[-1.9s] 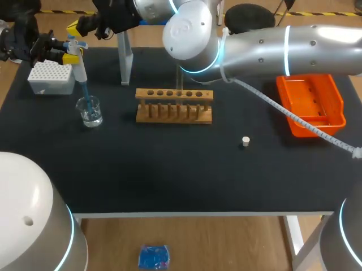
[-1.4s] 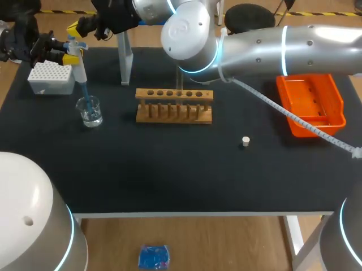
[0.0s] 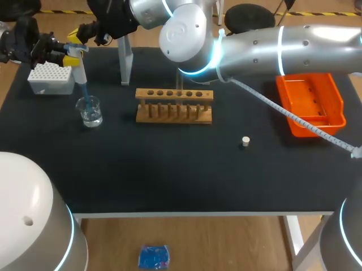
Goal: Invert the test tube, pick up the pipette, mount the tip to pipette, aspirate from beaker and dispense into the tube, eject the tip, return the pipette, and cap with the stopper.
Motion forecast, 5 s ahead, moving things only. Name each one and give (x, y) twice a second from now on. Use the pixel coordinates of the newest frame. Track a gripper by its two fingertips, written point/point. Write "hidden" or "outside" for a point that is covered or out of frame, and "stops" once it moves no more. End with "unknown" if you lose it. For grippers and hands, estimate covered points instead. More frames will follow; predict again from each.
robot's right gripper: (69, 41)/(69, 41) (66, 36)/(66, 36) (74, 34)/(78, 19) (120, 35)/(123, 10) (175, 44)/(176, 20) (211, 58)/(212, 35) (209, 74)/(210, 52) (200, 79)/(201, 58) stops

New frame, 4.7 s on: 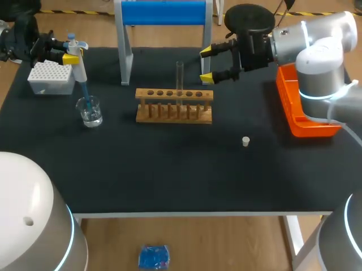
white pipette with blue tip: (79, 68) (79, 66) (78, 59) (77, 45) (75, 30) (74, 16) (74, 17) (78, 14) (103, 3) (134, 6) (158, 6)
robot's left gripper: (82, 52)/(79, 58) (82, 51)/(80, 57) (81, 44)/(78, 49) (80, 27)/(77, 32) (78, 11)/(76, 16) outside/(74, 0) outside/(74, 1) outside/(75, 1) outside outside outside

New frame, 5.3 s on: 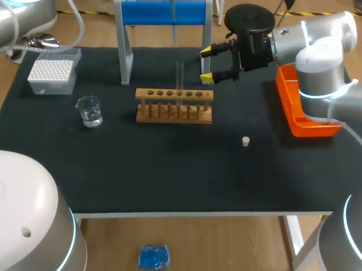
white pipette with blue tip: (173, 7) (179, 5) (182, 5) (182, 5) (182, 5) (181, 5) (181, 5) (182, 5) (180, 6) stops

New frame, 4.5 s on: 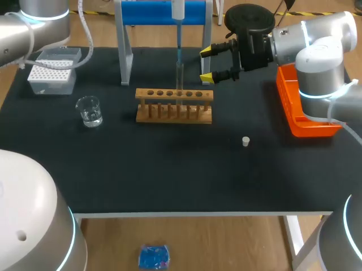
white pipette with blue tip: (178, 7) (179, 6) (179, 8) (178, 8) (178, 8) (178, 10) (178, 13) (178, 15) (178, 17) (178, 19) (177, 21)
robot's left gripper: outside outside outside outside outside outside outside outside outside outside/(183, 2) outside/(183, 4)

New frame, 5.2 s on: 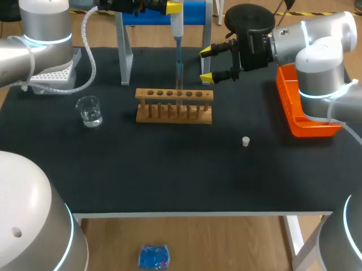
robot's right gripper: (199, 77)/(198, 57) (199, 77)/(198, 57) (199, 77)/(198, 57) (199, 77)/(198, 57) (199, 77)/(198, 57) (199, 77)/(198, 56) (206, 60)/(207, 38) (211, 20)/outside outside outside outside

